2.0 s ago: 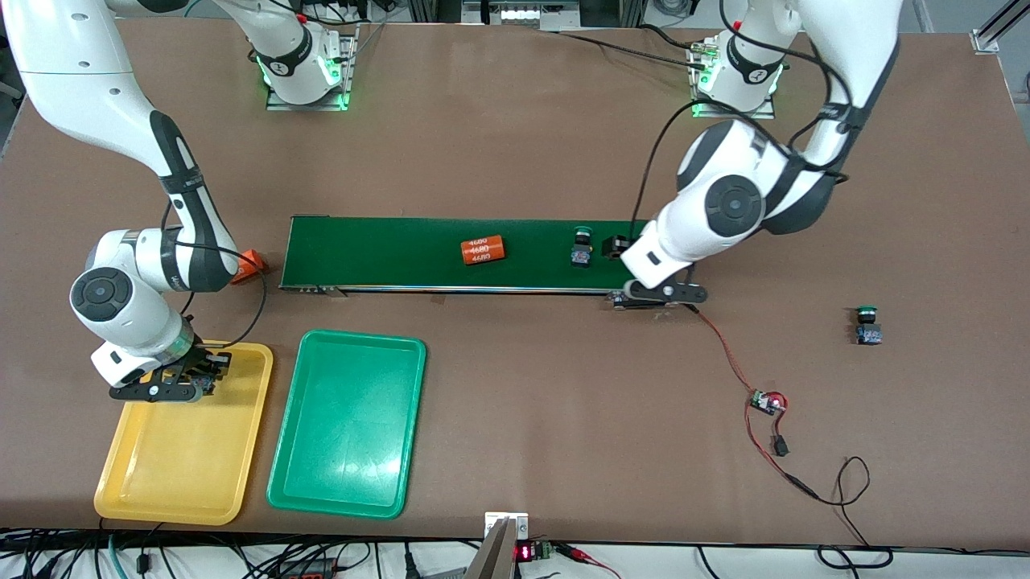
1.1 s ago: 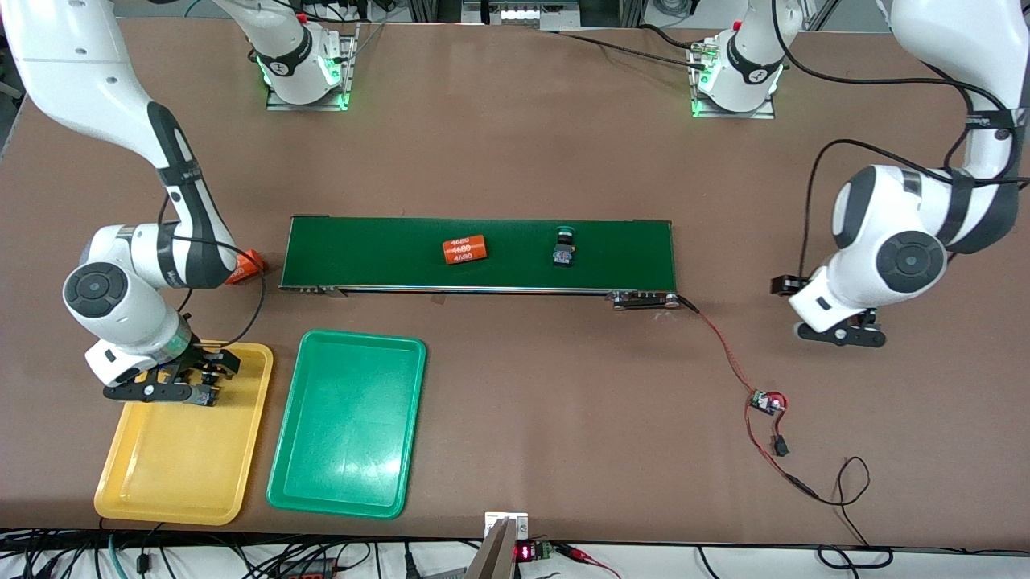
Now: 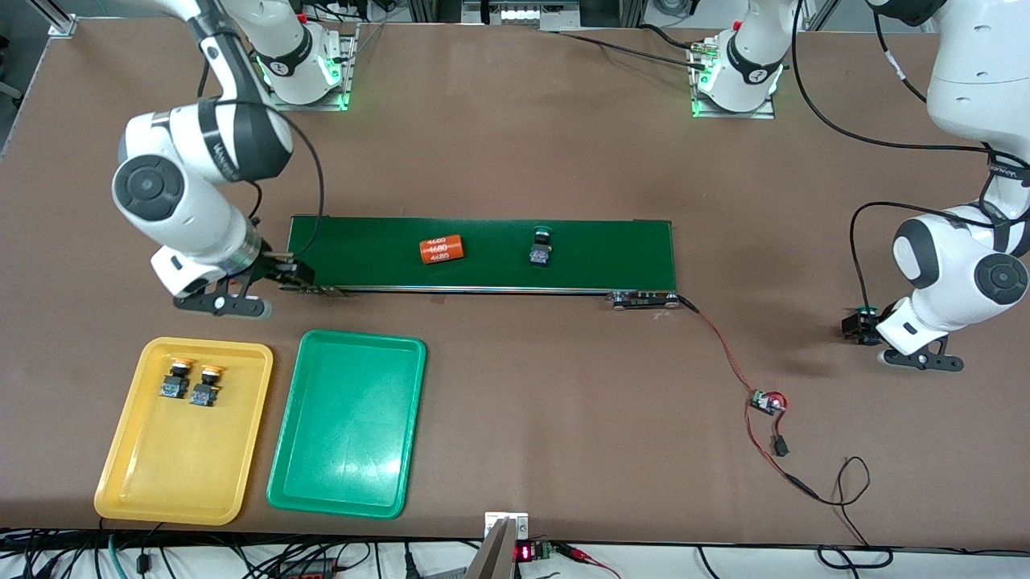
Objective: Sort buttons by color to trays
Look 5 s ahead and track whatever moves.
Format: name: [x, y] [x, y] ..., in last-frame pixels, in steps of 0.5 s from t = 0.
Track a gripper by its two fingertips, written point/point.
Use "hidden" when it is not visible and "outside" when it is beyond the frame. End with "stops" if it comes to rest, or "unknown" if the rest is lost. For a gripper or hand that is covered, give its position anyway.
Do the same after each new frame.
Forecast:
orange cylinder: [441, 249] [431, 249] [421, 249] [412, 249] [402, 248] [393, 248] [383, 248] [373, 248] hidden hidden [343, 249]
green push button: [541, 248] [531, 248] [521, 248] [511, 248] [502, 248] [493, 248] [483, 248] [473, 248] [463, 248] [454, 248] [445, 248]
green push button: [867, 326] [865, 326] [855, 322] [809, 306] [706, 282] [602, 258] [591, 255] [583, 252] [574, 251] [565, 251] [556, 251]
robot's left gripper: [849, 335]/[895, 340] [848, 336]/[877, 338] [847, 332]/[867, 334] [802, 317]/[820, 320] [698, 307]/[717, 311] [593, 271]/[612, 273] [577, 258]/[595, 260] [577, 257]/[620, 258] [665, 263]/[717, 263] [796, 260]/[853, 266] [846, 245]/[909, 250]
robot's right gripper: [250, 283]/[300, 289] [273, 256]/[323, 263] [273, 256]/[322, 262] [272, 255]/[322, 262] [272, 254]/[321, 261] [277, 253]/[327, 260] [302, 246]/[351, 254] [337, 255]/[385, 257] [354, 255]/[400, 256] [374, 245]/[420, 244] [386, 244]/[430, 244]

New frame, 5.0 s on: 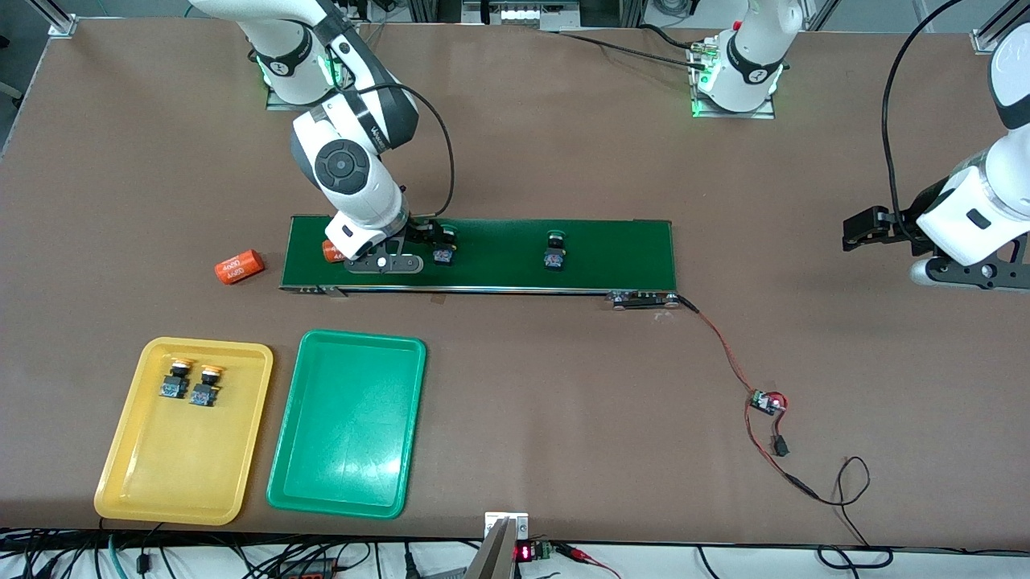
orange cylinder: [343, 249] [334, 249] [325, 248] [316, 248] [307, 248] [298, 247] [291, 246] hidden [258, 244] [259, 238] hidden
green push button: [444, 248] [435, 248] [426, 248] [423, 246] [415, 250] [376, 280] [311, 326] [309, 377] [328, 392] stops
green push button: [555, 251] [546, 251] [536, 251] [527, 251] [518, 251] [509, 251] [499, 251] [490, 251] [480, 251] [471, 251] [461, 251]
robot's left gripper: [846, 245]/[909, 249] [859, 249]/[921, 252] [880, 250]/[942, 251] [870, 241]/[928, 242] [865, 236]/[923, 238] [866, 234]/[924, 236] [859, 227]/[916, 230] [868, 218]/[926, 221] [868, 217]/[926, 220] [868, 216]/[927, 219] [859, 209]/[917, 213]
robot's right gripper: [386, 244]/[430, 244] [386, 244]/[430, 246] [389, 245]/[432, 248] [393, 249]/[434, 252] [403, 257]/[421, 259] [362, 293]/[382, 295] [299, 344]/[320, 343] [296, 396]/[316, 395] [318, 404]/[339, 402] [307, 403]/[351, 398] [299, 370]/[344, 368]

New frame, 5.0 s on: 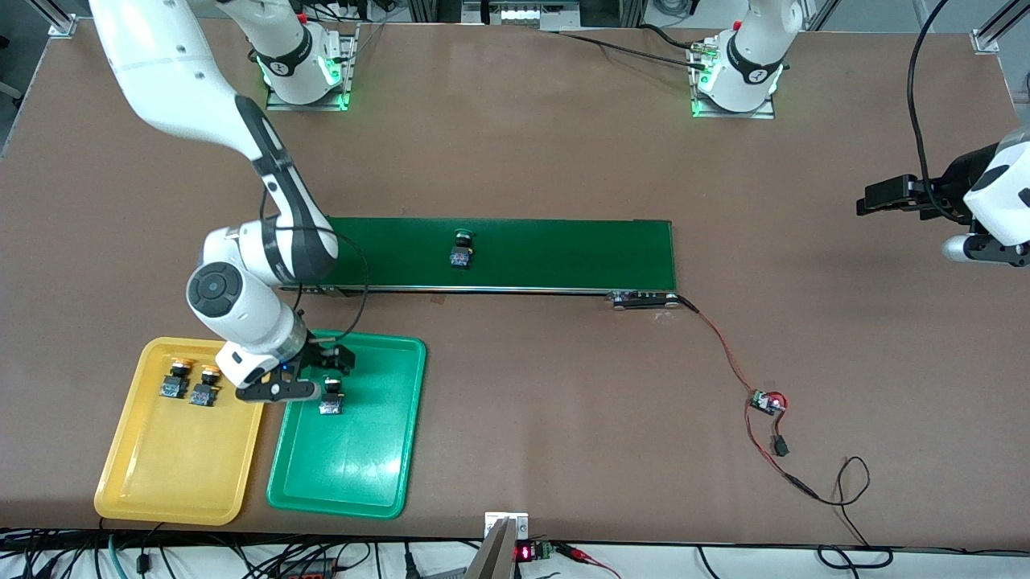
green push button: [462, 251] [452, 251] [443, 251] [433, 251] [426, 251] [424, 251] [418, 254] [396, 261] [353, 302] [348, 369] [363, 392]
robot's left gripper: [860, 209]/[918, 213] [861, 208]/[919, 212] [866, 194]/[929, 197] [869, 185]/[933, 191] [859, 188]/[922, 194] stops
robot's right gripper: [300, 376]/[345, 373] [309, 314]/[357, 317] [346, 278]/[393, 280] [378, 262]/[423, 264] [386, 259]/[430, 262] [388, 260]/[432, 262] [390, 263]/[421, 266] [377, 269]/[396, 272] [337, 313]/[359, 314] [331, 387]/[352, 387] [348, 412]/[368, 412]

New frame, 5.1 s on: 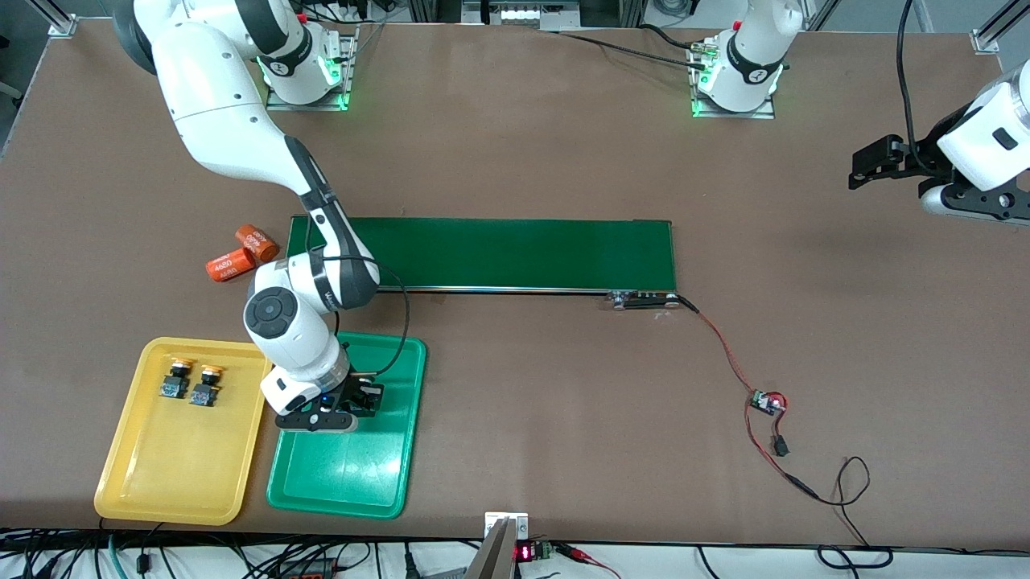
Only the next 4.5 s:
robot's right gripper: [352, 412]/[371, 413] [344, 412]/[385, 412] [312, 402]/[361, 403] [231, 329]/[289, 333] [109, 235]/[174, 238] [62, 179]/[128, 184] [71, 163]/[137, 167] [72, 159]/[138, 163] [81, 159]/[146, 164] [89, 174]/[152, 178]

